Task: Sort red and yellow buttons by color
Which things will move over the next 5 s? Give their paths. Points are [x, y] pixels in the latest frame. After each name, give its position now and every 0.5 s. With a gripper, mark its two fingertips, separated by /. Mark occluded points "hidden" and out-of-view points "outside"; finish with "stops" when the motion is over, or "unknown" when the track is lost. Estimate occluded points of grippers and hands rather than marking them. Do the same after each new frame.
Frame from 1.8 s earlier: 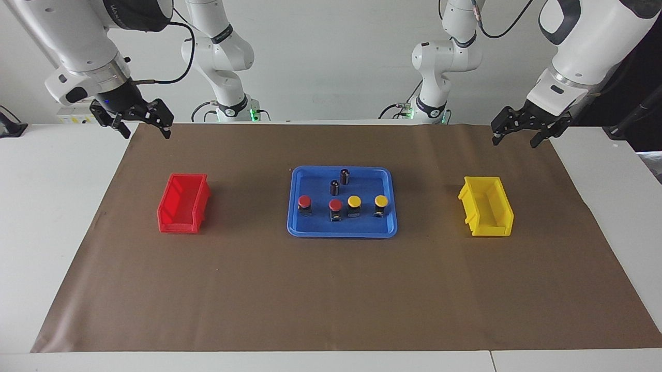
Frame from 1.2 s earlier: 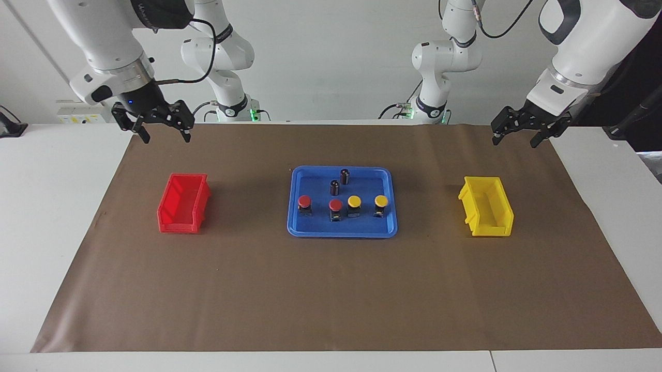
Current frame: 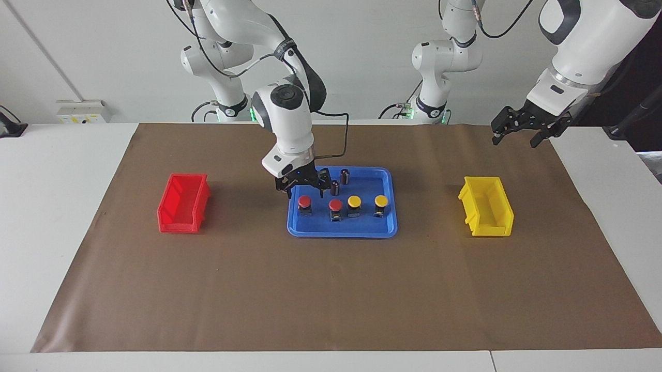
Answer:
red button: [304, 205] [304, 205] [304, 205] [272, 198] [206, 188] [173, 186] [183, 188] stops
yellow button: [381, 206] [381, 206] [381, 206] [381, 206] [381, 206] [381, 206] [381, 206] [409, 190] [481, 188] [492, 191] [486, 193]
robot's left gripper: [497, 142]/[532, 145] [497, 142]/[532, 145] [497, 142]/[532, 145] [486, 157]/[521, 159] [388, 194]/[415, 193] [372, 204]/[394, 203] [375, 205]/[388, 204] [398, 189]/[412, 188] [492, 179]/[506, 180] [492, 187]/[505, 188] [481, 193]/[493, 194]
robot's right gripper: [291, 197]/[321, 197] [293, 203]/[317, 202] [295, 204]/[314, 203] [293, 200]/[306, 200] [175, 177]/[190, 176] [168, 184]/[182, 182] [177, 188]/[190, 186] [179, 190]/[192, 188] [179, 189]/[193, 187] [169, 183]/[190, 180] [263, 176]/[289, 175]

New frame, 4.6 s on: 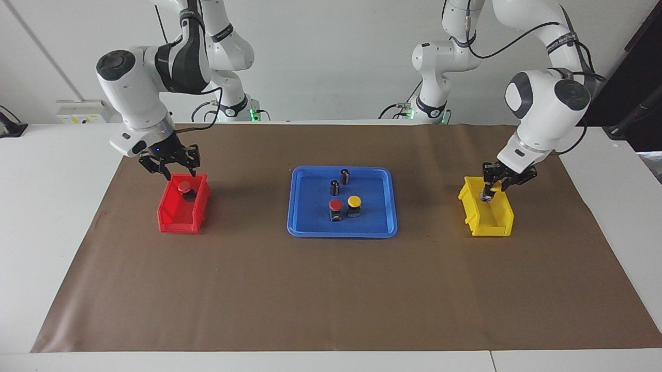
red button: [335, 210] [335, 210] [335, 210] [335, 210] [335, 210] [334, 209] [309, 207] [213, 202] [175, 208] [176, 206] [182, 207]
robot's left gripper: [489, 188]/[502, 189] [481, 193]/[493, 194] [484, 193]/[499, 194] [486, 188]/[513, 190] [506, 144]/[544, 148] [482, 171]/[518, 175] [439, 188]/[472, 190] [366, 198]/[396, 199] [348, 199]/[377, 199] [341, 202]/[366, 201] [348, 205]/[361, 204]
robot's right gripper: [170, 179]/[193, 176] [285, 182]/[310, 181] [328, 207]/[348, 207] [326, 208]/[344, 207] [325, 208]/[344, 207] [325, 208]/[342, 208] [320, 205]/[333, 204] [192, 197]/[208, 197] [162, 207]/[176, 205] [166, 205]/[180, 202] [174, 206]/[187, 204]

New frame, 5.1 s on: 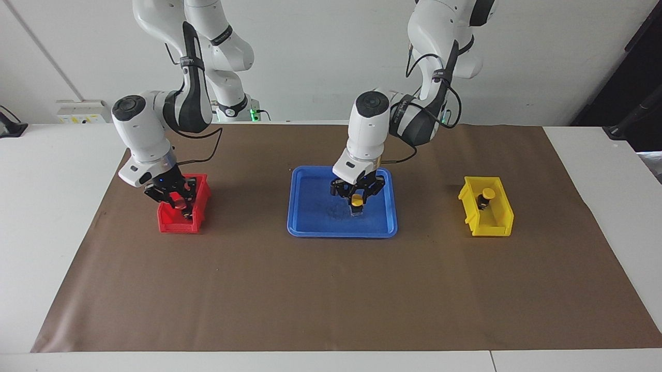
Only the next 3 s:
yellow button: [357, 204] [441, 203] [503, 201] [501, 207] [490, 215] stops
robot's left gripper: [349, 204]/[362, 203] [426, 201]/[440, 200] [504, 196]/[519, 196] [498, 202]/[512, 202] [487, 212]/[500, 213] stops
robot's right gripper: [175, 207]/[188, 205] [174, 208]/[191, 205] [139, 181]/[175, 175] [118, 143]/[158, 139] [118, 148]/[156, 147] [114, 149]/[152, 148] [112, 151]/[151, 150]

